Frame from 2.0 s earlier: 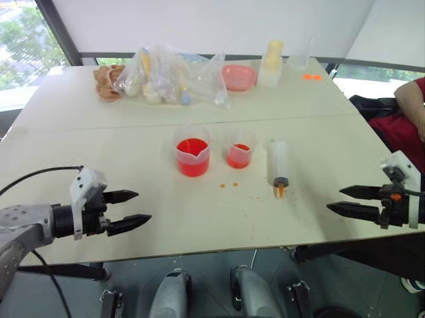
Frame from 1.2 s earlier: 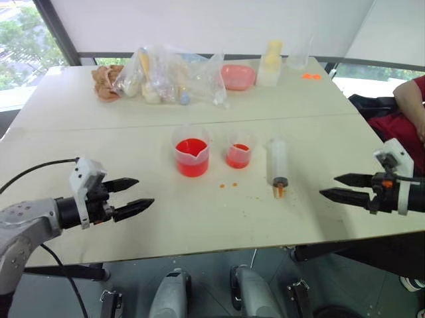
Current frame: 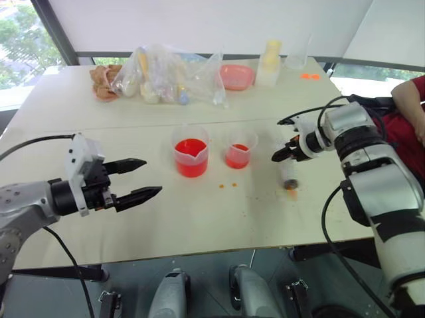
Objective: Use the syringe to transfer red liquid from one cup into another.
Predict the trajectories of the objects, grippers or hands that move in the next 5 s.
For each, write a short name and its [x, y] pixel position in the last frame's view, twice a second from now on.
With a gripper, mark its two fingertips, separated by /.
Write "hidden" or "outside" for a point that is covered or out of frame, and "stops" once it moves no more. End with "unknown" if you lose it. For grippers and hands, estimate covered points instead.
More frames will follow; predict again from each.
clear syringe with orange tip: [286, 164] [286, 147] [207, 48] [179, 107] [175, 117] [184, 122] [185, 116] [184, 114] [182, 111] [184, 94] [198, 68]
left gripper: [147, 162]/[163, 187] [135, 158]/[152, 180] [124, 123]/[142, 141] [123, 72]/[145, 97] [147, 56]/[169, 83] [162, 55]/[181, 85] [176, 63]/[185, 80] [176, 57]/[184, 76] [164, 53]/[177, 78] [134, 69]/[155, 93] [131, 101]/[150, 120]
right gripper: [272, 160]/[285, 147] [272, 138]/[286, 129] [188, 40]/[215, 25] [163, 95]/[187, 87] [160, 110]/[182, 101] [169, 115]/[190, 107] [171, 110]/[193, 104] [171, 112]/[192, 106] [169, 114]/[191, 107] [169, 93]/[194, 86] [183, 64]/[211, 60]

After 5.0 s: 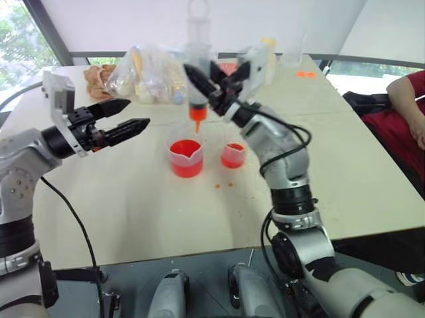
clear syringe with orange tip: [198, 68] [248, 70] [238, 92] [237, 93] [236, 94] [235, 97] [236, 101] [238, 100] [234, 105] [246, 88] [257, 71]
left gripper: [131, 101]/[150, 120] [171, 60]/[189, 84] [228, 13]/[250, 45] [228, 23]/[247, 55] [226, 21]/[244, 55] [225, 16]/[242, 50] [227, 21]/[244, 55] [246, 45]/[247, 54] [239, 56]/[241, 64] [223, 42]/[232, 56] [208, 29]/[223, 47]
right gripper: [183, 64]/[211, 60] [233, 66]/[260, 62] [224, 88]/[248, 85] [224, 89]/[248, 85] [223, 90]/[247, 87] [222, 94]/[245, 90] [224, 98]/[246, 94] [226, 97]/[248, 93] [222, 100]/[244, 95] [233, 79]/[258, 76] [244, 58]/[272, 57]

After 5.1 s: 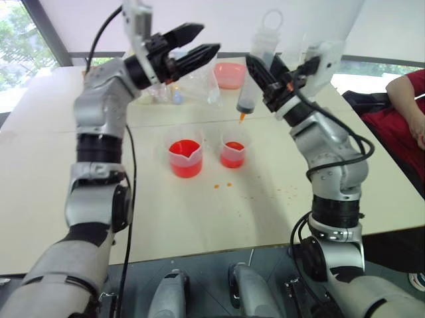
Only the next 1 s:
clear syringe with orange tip: [259, 68] [299, 140] [278, 165]
left gripper: [205, 26]/[221, 46] [203, 170]/[211, 198] [201, 185]/[211, 211]
right gripper: [246, 54]/[275, 54] [288, 128]/[305, 125] [263, 154]/[282, 157]

